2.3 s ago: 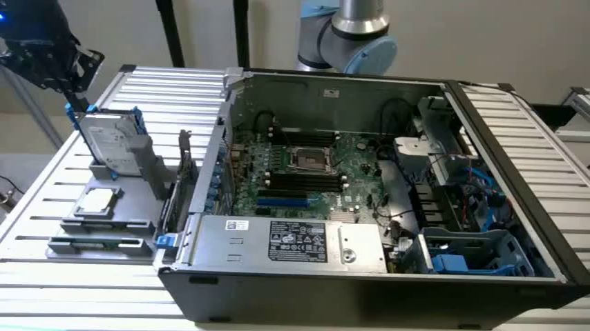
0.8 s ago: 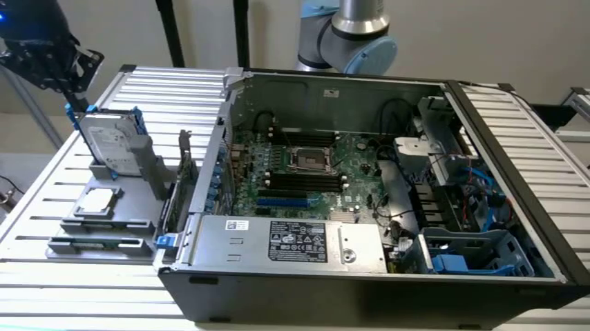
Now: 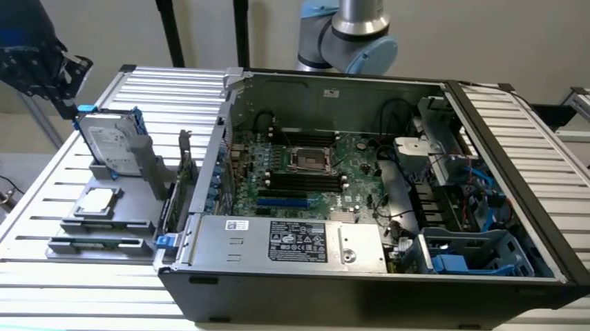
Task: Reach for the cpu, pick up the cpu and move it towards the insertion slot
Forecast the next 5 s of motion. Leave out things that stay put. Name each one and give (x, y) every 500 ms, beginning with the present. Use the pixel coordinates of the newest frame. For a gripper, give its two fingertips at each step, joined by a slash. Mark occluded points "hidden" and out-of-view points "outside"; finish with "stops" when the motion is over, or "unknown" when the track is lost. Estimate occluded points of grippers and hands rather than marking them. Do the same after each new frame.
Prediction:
gripper: (72, 117)/(72, 117) (64, 123)/(64, 123) (57, 130)/(57, 130) (52, 135)/(52, 135) (53, 135)/(51, 135) (62, 135)/(42, 135) (70, 135)/(37, 134) (78, 137)/(33, 135) (81, 141)/(37, 140) (84, 146)/(40, 144) (87, 150)/(44, 149)

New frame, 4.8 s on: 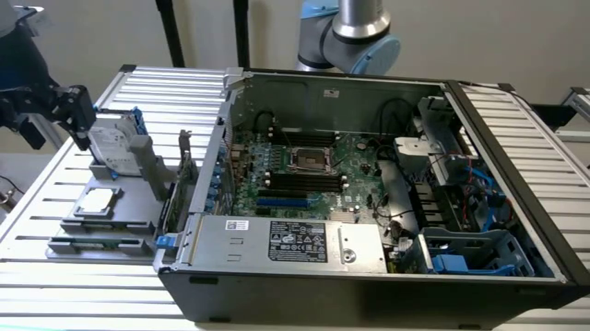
gripper: (86, 148)/(42, 147) (88, 152)/(46, 151) (91, 156)/(49, 155) (93, 160)/(52, 159) (96, 164)/(55, 163) (98, 168)/(58, 167) (100, 172)/(61, 171) (102, 175)/(64, 174) (104, 179)/(66, 178) (106, 183)/(69, 182) (108, 186)/(71, 186)

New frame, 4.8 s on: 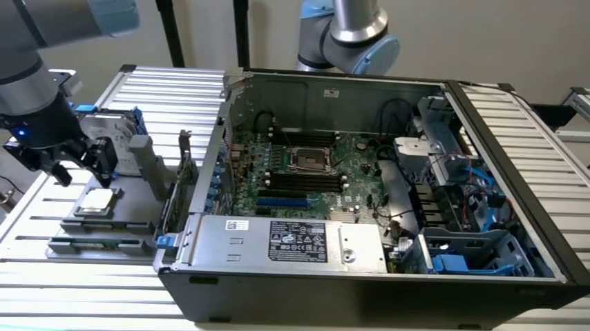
gripper: (107, 185)/(70, 184) (109, 188)/(72, 188) (111, 192)/(74, 191) (113, 195)/(77, 194) (114, 197)/(78, 196) stops

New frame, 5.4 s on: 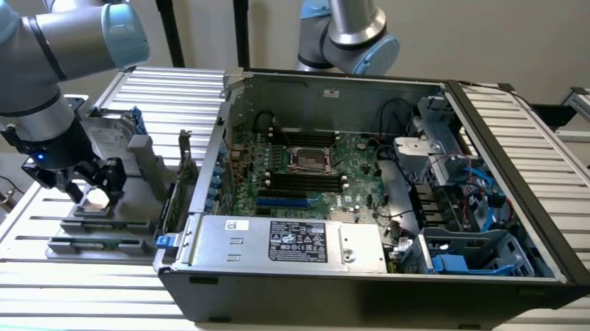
square silver CPU: (97, 200) (97, 199) (96, 198) (90, 191) (86, 183) (85, 176) (83, 168) (81, 160) (88, 152) (96, 144) (105, 138)
gripper: (116, 200)/(81, 200) (112, 201)/(86, 201) (111, 200)/(84, 199) (106, 194)/(79, 193) (102, 186)/(74, 186) (101, 179)/(71, 178) (101, 171)/(71, 171) (103, 164)/(71, 163) (109, 156)/(76, 155) (118, 148)/(84, 146) (131, 142)/(96, 141)

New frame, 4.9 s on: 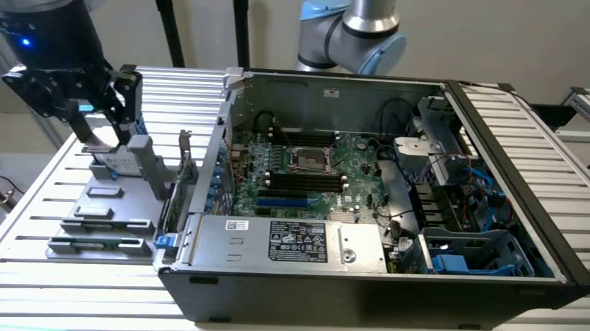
square silver CPU: (102, 138) (117, 136) (133, 134) (149, 132) (168, 131) (184, 130) (201, 129) (222, 129) (240, 129) (257, 128) (274, 127)
gripper: (128, 143)/(93, 141) (144, 140)/(109, 139) (160, 138)/(125, 137) (177, 136)/(142, 134) (194, 134)/(159, 133) (211, 133)/(176, 132) (228, 133)/(194, 132) (245, 134)/(211, 132) (262, 134)/(228, 132) (279, 134)/(246, 133) (295, 132)/(262, 131)

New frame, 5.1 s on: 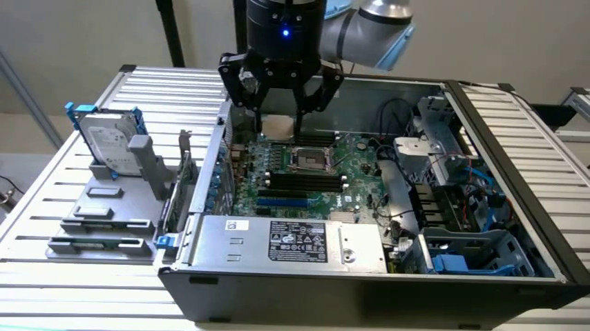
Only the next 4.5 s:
square silver CPU: (277, 127) (286, 121) (295, 115) (302, 109) (305, 103) (308, 100) (313, 99) (319, 98) stops
gripper: (298, 132)/(265, 130) (307, 126)/(276, 125) (314, 119)/(283, 118) (318, 112)/(289, 111) (320, 107)/(291, 105) (322, 104)/(294, 102) (327, 103)/(299, 102) (333, 103)/(305, 102) stops

